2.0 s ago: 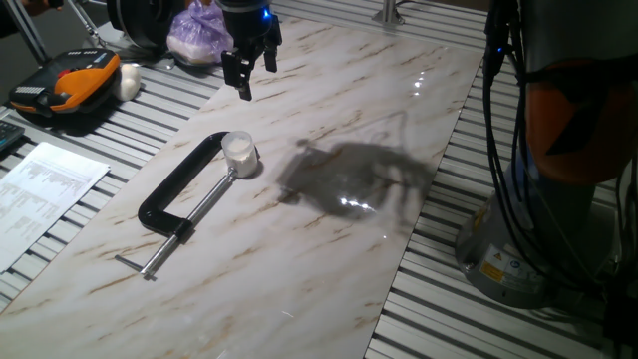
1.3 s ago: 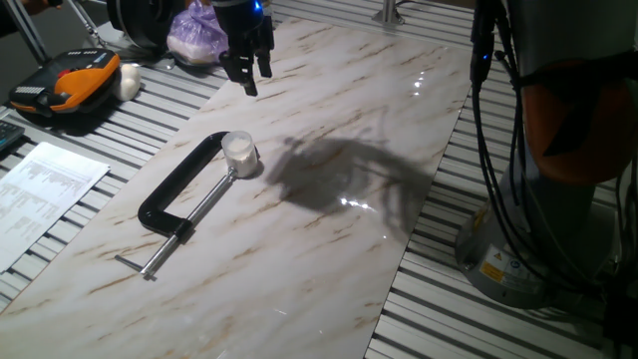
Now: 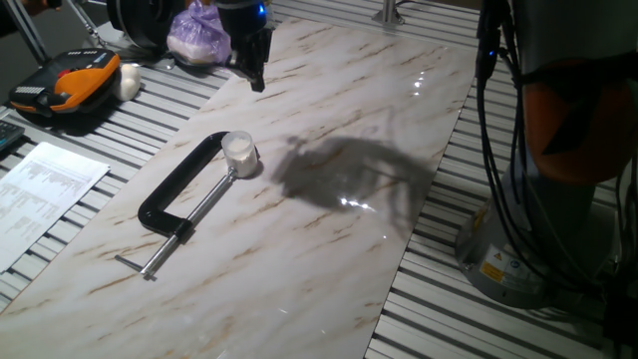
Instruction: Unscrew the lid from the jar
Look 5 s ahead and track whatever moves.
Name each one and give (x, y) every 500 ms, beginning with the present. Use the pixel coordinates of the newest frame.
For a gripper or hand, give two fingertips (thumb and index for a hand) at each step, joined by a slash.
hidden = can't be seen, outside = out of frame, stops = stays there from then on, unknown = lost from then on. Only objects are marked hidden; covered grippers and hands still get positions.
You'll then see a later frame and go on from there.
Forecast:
gripper: (259, 88)/(259, 88) (256, 95)/(256, 95) (253, 97)/(253, 97) (249, 99)/(249, 99) (244, 108)/(244, 108) (242, 114)/(242, 114) (239, 115)/(239, 115) stops

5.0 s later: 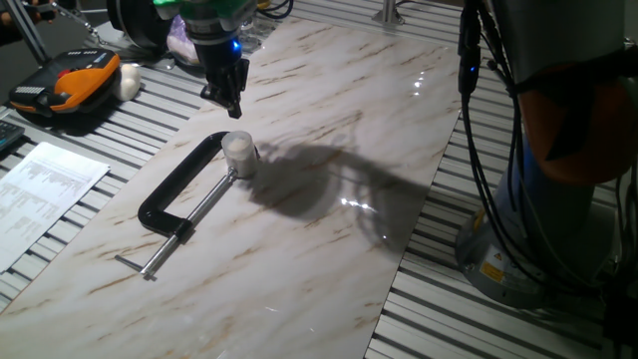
human hand: (48, 17)/(54, 6) (48, 17)/(54, 6) (48, 17)/(54, 6) (48, 17)/(54, 6) (48, 17)/(54, 6) (49, 17)/(55, 6) (49, 17)/(55, 6) (53, 18)/(59, 6) (69, 21)/(71, 7) stops

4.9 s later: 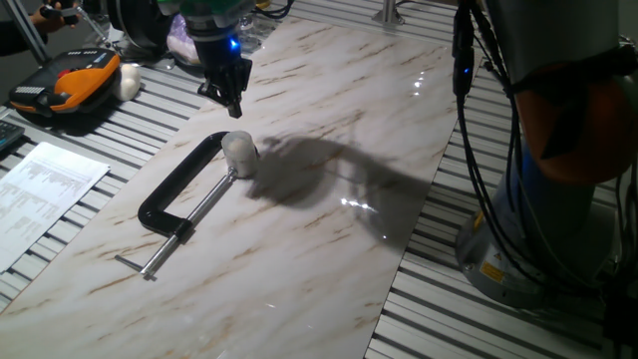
gripper: (236, 114)/(236, 114) (232, 114)/(232, 114) (225, 111)/(225, 111) (224, 118)/(224, 118) (224, 122)/(224, 122) (227, 128)/(227, 128) (227, 131)/(227, 131) (227, 132)/(227, 132) (228, 133)/(228, 133) (225, 136)/(231, 130) (222, 138)/(235, 126)

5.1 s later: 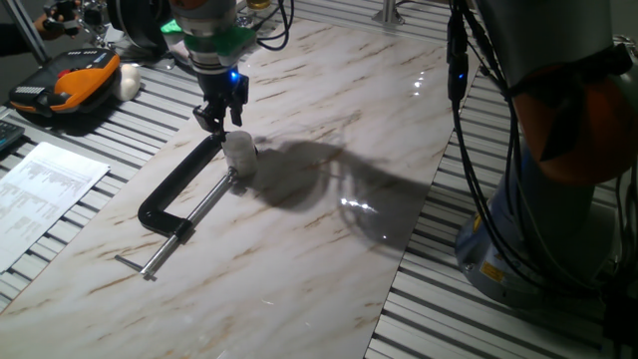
human hand: (66, 20)/(78, 9) (59, 32)/(68, 23) (60, 34)/(71, 27) (62, 34)/(73, 27) (62, 33)/(73, 26) (62, 34)/(74, 27) (62, 35)/(74, 28) (64, 35)/(76, 28) (65, 35)/(79, 28) stops
gripper: (222, 138)/(235, 125) (220, 136)/(235, 123) (218, 134)/(233, 121) (220, 133)/(230, 125) (221, 132)/(230, 125) (215, 127)/(224, 119) (218, 128)/(227, 121) (216, 132)/(225, 124) (222, 133)/(230, 126) (224, 137)/(238, 123) (223, 136)/(238, 123)

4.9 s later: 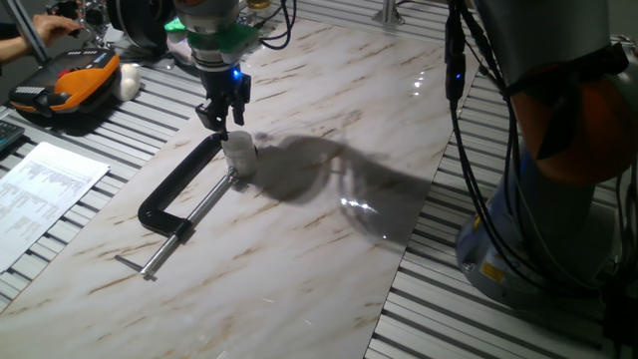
gripper: (223, 136)/(238, 123) (224, 137)/(238, 123) (225, 137)/(239, 124) (221, 140)/(241, 121) (221, 141)/(242, 122) (219, 145)/(245, 122) (219, 146)/(244, 122) (219, 146)/(244, 122) (222, 145)/(242, 126) (222, 131)/(236, 117) (227, 124)/(232, 119)

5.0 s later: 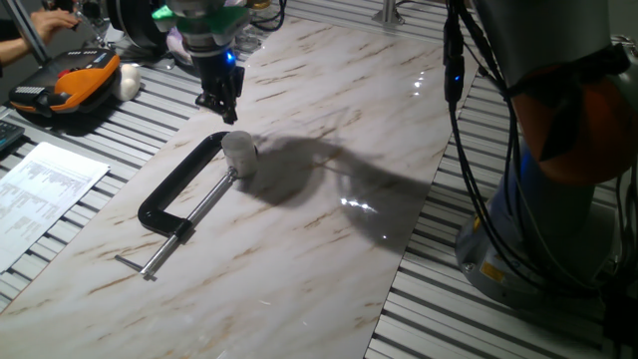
human hand: (63, 29)/(78, 22) (62, 26)/(77, 18) (61, 25)/(76, 17) (61, 26)/(76, 18) (62, 28)/(76, 23) (62, 28)/(76, 23) (59, 17)/(73, 11) (56, 9)/(71, 2) (57, 12)/(72, 5) (59, 15)/(74, 8) (62, 20)/(77, 13)

